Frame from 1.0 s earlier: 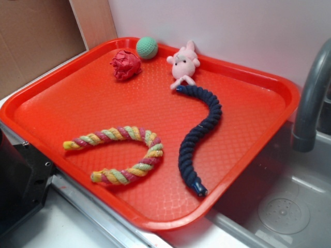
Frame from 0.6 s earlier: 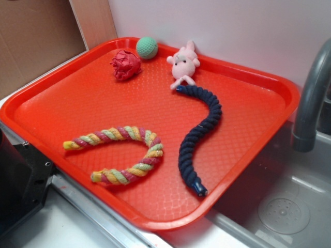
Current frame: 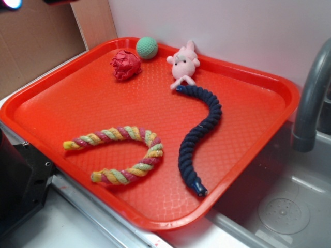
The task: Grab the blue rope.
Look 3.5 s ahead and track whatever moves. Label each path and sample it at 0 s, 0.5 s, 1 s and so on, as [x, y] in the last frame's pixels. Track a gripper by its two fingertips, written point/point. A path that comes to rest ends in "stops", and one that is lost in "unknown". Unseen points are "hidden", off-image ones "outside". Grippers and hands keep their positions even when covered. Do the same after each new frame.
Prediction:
dark blue rope: [201, 130] [201, 130] [201, 130] [200, 130] [200, 131] [190, 123] [148, 86] [103, 53]
robot's right gripper: [22, 11]/[69, 2] [110, 44]/[162, 32] [168, 87]/[217, 77] [185, 120]/[231, 118] [191, 128]/[229, 128] [200, 128]/[219, 128] [168, 82]/[185, 86] [112, 28]/[126, 32]

